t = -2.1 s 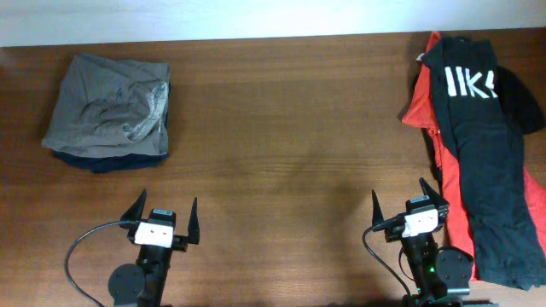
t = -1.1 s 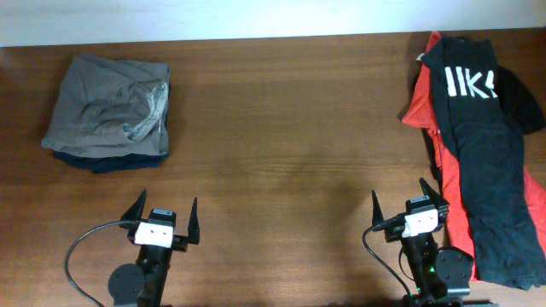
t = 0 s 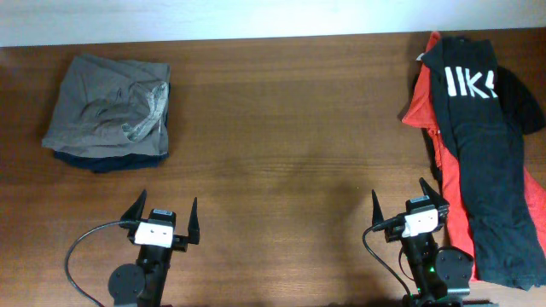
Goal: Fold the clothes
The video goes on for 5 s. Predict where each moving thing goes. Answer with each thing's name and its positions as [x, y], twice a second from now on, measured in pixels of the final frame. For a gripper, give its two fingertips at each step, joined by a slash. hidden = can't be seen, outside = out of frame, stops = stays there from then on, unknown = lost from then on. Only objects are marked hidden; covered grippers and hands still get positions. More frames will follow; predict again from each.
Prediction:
dark green T-shirt with white lettering: [486, 158] [486, 158] [486, 158] [486, 158] [486, 158] [486, 158] [486, 158] [486, 158] [486, 158] [486, 158] [479, 143]
robot's left gripper: [144, 193]/[193, 199] [143, 193]/[192, 198] [142, 190]/[192, 196] [154, 185]/[204, 197] [168, 108]/[212, 129] [220, 74]/[263, 108] [274, 94]/[310, 137] [289, 93]/[322, 124] [255, 84]/[291, 107] [255, 85]/[291, 108] [253, 80]/[290, 103]
robot's right gripper: [375, 191]/[421, 180] [375, 191]/[421, 180] [376, 190]/[422, 180] [377, 188]/[423, 177] [428, 203]/[488, 204] [419, 202]/[475, 199] [404, 166]/[454, 170] [460, 156]/[493, 175] [453, 133]/[479, 149] [454, 137]/[462, 142] [465, 133]/[465, 133]

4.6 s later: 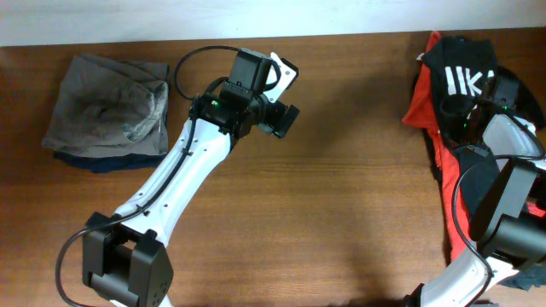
dark green T-shirt with white lettering: [486, 158] [477, 140] [361, 126] [286, 146] [287, 163] stops
robot's left gripper: [255, 85]/[291, 108] [252, 76]/[289, 99] [186, 42]/[232, 57] [147, 53]/[195, 62] [157, 83]/[202, 91] [188, 127]/[222, 129] [212, 143]/[234, 145] [215, 157]/[231, 159] [227, 165]/[246, 169] [228, 199]/[256, 202] [249, 199]/[256, 200]
robot's right gripper: [458, 139]/[458, 139] [471, 122]/[471, 122] [385, 65]/[385, 65] [317, 75]/[324, 72] [344, 91]/[371, 88] [351, 95]/[379, 93] [351, 95]/[379, 93] [352, 93]/[382, 91] stops

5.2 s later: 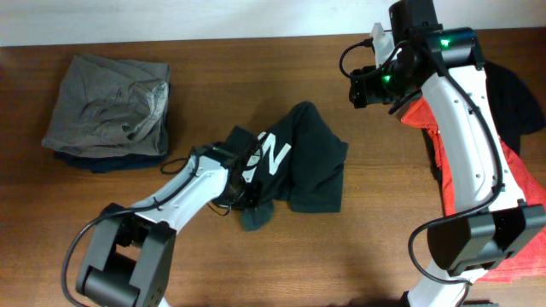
dark green T-shirt with white lettering: [285, 165] [271, 141] [270, 139] [268, 138] [268, 137] [268, 137] [272, 137] [290, 137] [307, 137] stops
robot's left gripper: [249, 203]/[249, 203] [224, 81]/[224, 81] [218, 71]/[219, 71] [209, 74]/[210, 74] [208, 77]/[209, 77] [208, 77]/[209, 77] [208, 77]/[209, 77] [194, 77]/[206, 77] [145, 68]/[185, 68] [228, 125]/[257, 143] [240, 172]/[263, 190]
robot's right gripper: [352, 97]/[385, 94] [338, 115]/[368, 110] [294, 152]/[319, 142] [294, 185]/[317, 171] [300, 193]/[320, 181] [286, 208]/[307, 192] [307, 196]/[313, 192] [330, 146]/[330, 146] [397, 89]/[397, 89] stops

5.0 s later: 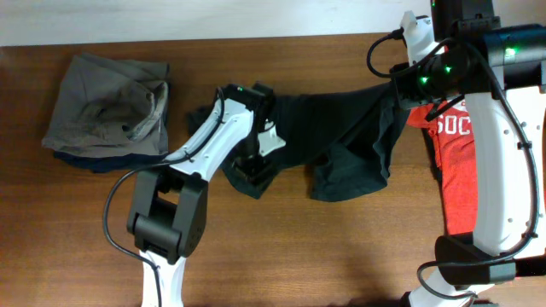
dark green T-shirt with white lettering: [309, 138] [309, 138] [309, 138] [309, 138] [307, 136] [328, 122] [307, 158] [282, 207] [272, 227] [287, 182] [297, 152]
robot's left gripper: [240, 172]/[263, 190] [244, 180]/[266, 197] [247, 181]/[262, 193] [249, 184]/[260, 193] [247, 166]/[247, 166] [197, 51]/[197, 51] [125, 48]/[125, 48] [35, 127]/[35, 127] [62, 105]/[62, 105] [163, 44]/[163, 44] [204, 31]/[204, 31]
robot's right gripper: [399, 91]/[400, 91] [398, 91]/[398, 91] [398, 91]/[398, 91] [398, 91]/[398, 91] [398, 90]/[398, 90] [455, 86]/[455, 86] [523, 142]/[523, 142] outside outside [452, 88]/[453, 88] [407, 50]/[407, 50]

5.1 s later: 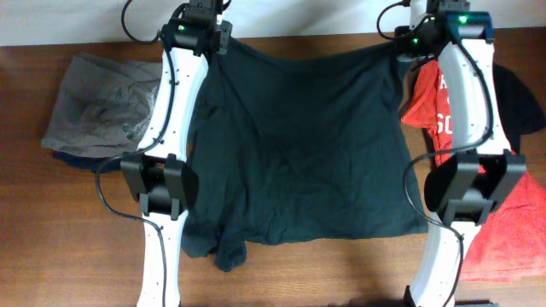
dark green T-shirt with white lettering: [297, 150] [293, 142] [293, 152] [292, 156] [291, 160] [285, 143] [287, 140] [287, 143] stops
robot's left gripper: [202, 28]/[202, 28] [181, 31]/[181, 31] [184, 56]/[184, 56] [181, 70]/[181, 70] [181, 83]/[181, 83] [174, 0]/[174, 0] [184, 6]/[184, 6] [200, 5]/[200, 5] [198, 16]/[238, 30] [167, 46]/[204, 53] [177, 80]/[201, 83]
robot's right gripper: [403, 47]/[404, 47] [407, 61]/[407, 61] [408, 78]/[408, 78] [406, 89]/[406, 89] [406, 102]/[406, 102] [407, 99]/[407, 99] [412, 96]/[412, 96] stops

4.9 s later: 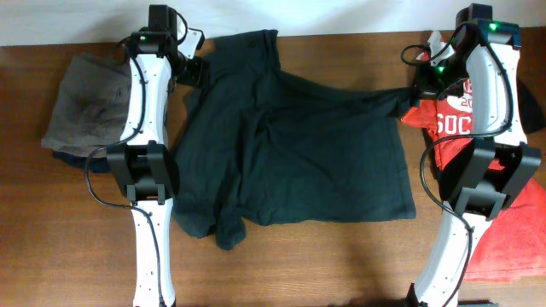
robot's left gripper: [180, 75]/[205, 79] [173, 90]/[193, 93] [187, 91]/[192, 92] [183, 92]/[183, 92] [152, 81]/[155, 81] [146, 59]/[177, 63] [180, 27]/[214, 34] [178, 28]/[212, 33] [187, 21]/[223, 24] [199, 45]/[231, 49] [213, 45]/[218, 46]

